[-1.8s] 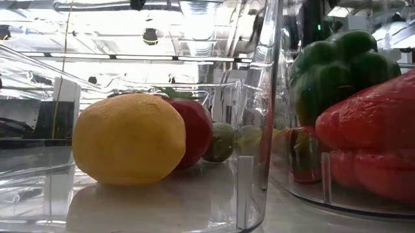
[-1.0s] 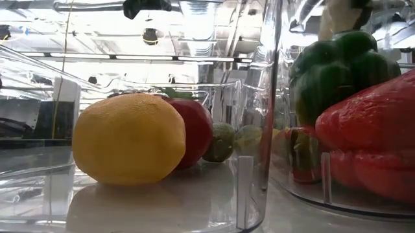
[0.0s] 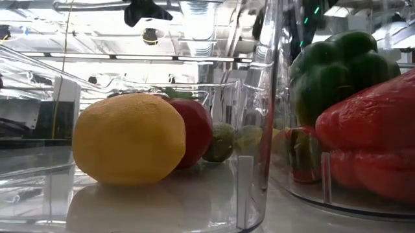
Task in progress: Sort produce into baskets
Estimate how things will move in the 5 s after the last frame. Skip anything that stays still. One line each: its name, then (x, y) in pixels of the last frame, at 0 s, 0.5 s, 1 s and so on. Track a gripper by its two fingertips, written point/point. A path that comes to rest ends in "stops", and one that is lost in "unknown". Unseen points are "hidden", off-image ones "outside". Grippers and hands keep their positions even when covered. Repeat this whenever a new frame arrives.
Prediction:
robot's left gripper: (173, 19)/(178, 2) (169, 30)/(176, 15) (169, 33)/(176, 19) (169, 36)/(176, 22) (168, 36)/(175, 22) (168, 36)/(176, 21) (168, 36)/(175, 23) (167, 37)/(175, 24) (167, 37)/(175, 24) (167, 37)/(175, 24) (169, 31)/(177, 16)
robot's right gripper: (277, 94)/(277, 99) (264, 111)/(267, 116) (253, 107)/(260, 111) (245, 120)/(253, 121) (252, 125)/(259, 124) (259, 98)/(267, 100) (290, 129)/(291, 130) (285, 135)/(281, 133) (284, 138)/(278, 138) (289, 141)/(286, 141) (302, 139)/(300, 141)

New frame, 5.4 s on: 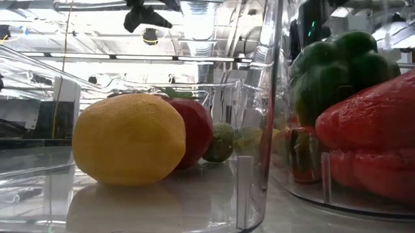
orange carrot: (297, 119) (302, 38) (294, 132) (289, 127) stops
robot's left gripper: (173, 27)/(180, 12) (177, 24)/(183, 8) (182, 26)/(187, 7) (187, 32)/(192, 11) (178, 14)/outside (174, 12)/outside (163, 9)/outside (154, 10)/outside (149, 13)/outside (149, 16)/outside (148, 20)/(152, 0)
robot's right gripper: (316, 112)/(312, 116) (327, 36)/(320, 52) (333, 27)/(323, 59) (275, 69)/(278, 87) (259, 105)/(264, 116) (257, 115)/(265, 124) (274, 126)/(276, 129) (267, 102)/(271, 106) (265, 87)/(258, 97) (291, 112)/(278, 120) (292, 121)/(272, 126)

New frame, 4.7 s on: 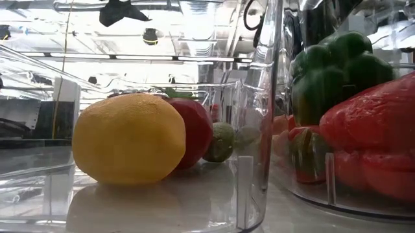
large yellow lemon: (128, 139) (126, 139) (125, 139) (125, 139) (125, 139) (125, 139) (125, 139) (122, 139) (114, 139) (106, 140) (102, 140)
small yellow lemon: hidden hidden hidden hidden (314, 16) (274, 3) (205, 38) (184, 91) hidden hidden hidden
robot's left gripper: (148, 20)/outside (149, 22)/(154, 3) (149, 22)/(154, 4) (152, 19)/(157, 0) (154, 18)/(159, 0) outside outside outside outside (180, 22)/(187, 5) (176, 32)/(185, 18)
robot's right gripper: (285, 109)/(269, 116) (297, 134)/(276, 138) (293, 139)/(279, 141) (294, 51)/(282, 65) (365, 4)/(340, 36) outside/(271, 18) outside/(199, 17) outside/(199, 30) (244, 38)/(248, 46) (273, 94)/(278, 97) (257, 112)/(261, 114)

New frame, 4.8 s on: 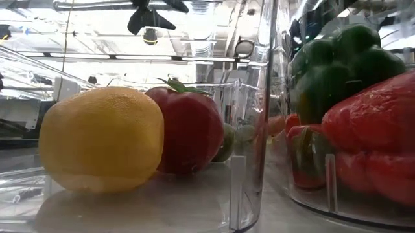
large yellow lemon: (102, 140) (102, 140) (102, 140) (102, 140) (116, 139) (126, 139) (126, 139) (123, 139) (117, 139) (111, 139) (107, 139)
red tomato: (180, 129) (180, 129) (180, 129) (180, 129) (186, 130) (191, 130) (191, 130) (189, 130) (185, 130) (182, 130) (179, 130)
green bell pepper: (345, 78) (345, 78) (345, 78) (345, 78) (352, 78) (358, 78) (358, 78) (357, 78) (353, 78) (350, 78) (345, 78)
large red bell pepper: (379, 139) (379, 139) (379, 139) (379, 139) (386, 139) (391, 138) (391, 138) (390, 138) (387, 138) (384, 138) (380, 138)
red chili pepper with green stem: (310, 156) (310, 156) (310, 156) (310, 156) (318, 155) (325, 155) (325, 155) (323, 155) (319, 155) (314, 155) (310, 155)
clear plastic bin: (130, 123) (130, 123) (130, 123) (130, 123) (136, 119) (139, 116) (139, 116) (138, 116) (134, 116) (131, 116) (127, 116)
robot's left gripper: (178, 28)/(186, 13) (176, 33)/(185, 18) (185, 51)/(195, 36) (228, 98)/(237, 89) (251, 111)/(261, 104) (250, 103)/(258, 101) (259, 110)/(267, 107) (243, 109)/(248, 107) (213, 100)/(219, 96) (207, 101)/(214, 97) (208, 101)/(214, 97)
robot's right gripper: (266, 111)/(270, 113) (248, 114)/(255, 116) (245, 83)/(254, 89) (263, 61)/(273, 72) (266, 53)/(276, 66) (268, 47)/(279, 60) (274, 74)/(283, 82) (277, 98)/(282, 107) (272, 127)/(276, 133) (262, 129)/(264, 133) (258, 131)/(261, 134)

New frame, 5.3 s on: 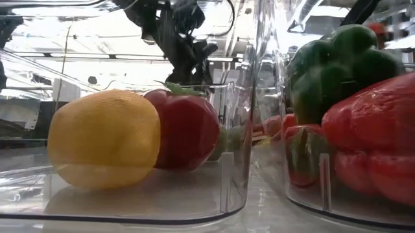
large yellow lemon: (104, 139) (104, 139) (94, 139) (86, 139) (86, 139) (92, 139) (97, 138) stops
green bell pepper: (342, 78) (342, 78) (332, 80) (326, 82) stops
large red bell pepper: (378, 138) (378, 138) (372, 137) (368, 137) stops
red chili pepper with green stem: (307, 155) (307, 155) (295, 154) (287, 153) stops
clear plastic bin: (124, 116) (124, 116) (117, 117) (112, 118) (112, 118) (113, 115) stops
dark purple eggplant: hidden hidden hidden hidden hidden hidden (230, 139) (234, 139) (235, 138) (237, 131) (238, 112)
robot's left gripper: (209, 98)/(215, 94) (201, 75)/(207, 72) (178, 65)/(183, 60) (182, 96)/(188, 91) (212, 124)/(223, 120) (215, 129)/(233, 126) (225, 129)/(238, 128) (227, 135)/(238, 134) (229, 135)/(234, 136) (238, 129)/(240, 129) (239, 98)/(242, 96)
robot's right gripper: (263, 128)/(269, 131) (259, 118)/(273, 118) (240, 118)/(251, 119) (251, 109)/(262, 110) (257, 83)/(269, 87) (257, 80)/(268, 85) (256, 77)/(267, 82) (256, 76)/(267, 82) (256, 76)/(267, 82) (261, 77)/(272, 81) (264, 57)/(274, 64)

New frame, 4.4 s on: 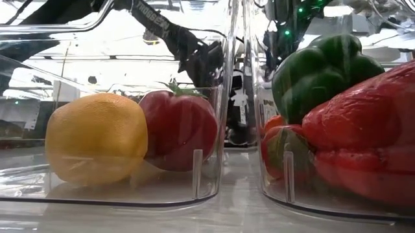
dark purple eggplant: (237, 135) (238, 116) (238, 97) (238, 87) (238, 89) (237, 90) (237, 87) stops
robot's left gripper: (235, 129)/(238, 129) (240, 106)/(243, 104) (235, 85)/(237, 82) (239, 80)/(242, 75) (237, 82)/(241, 77) (232, 85)/(236, 81) (233, 83)/(235, 78) (226, 81)/(228, 76) stops
robot's right gripper: (259, 78)/(270, 83) (266, 63)/(277, 69) (253, 38)/(262, 49) (249, 37)/(259, 46) (237, 47)/(248, 53) (240, 48)/(250, 53) (235, 41)/(242, 49) (237, 31)/(243, 41) (236, 21)/(241, 34) (234, 8)/(239, 22) outside/(234, 6)

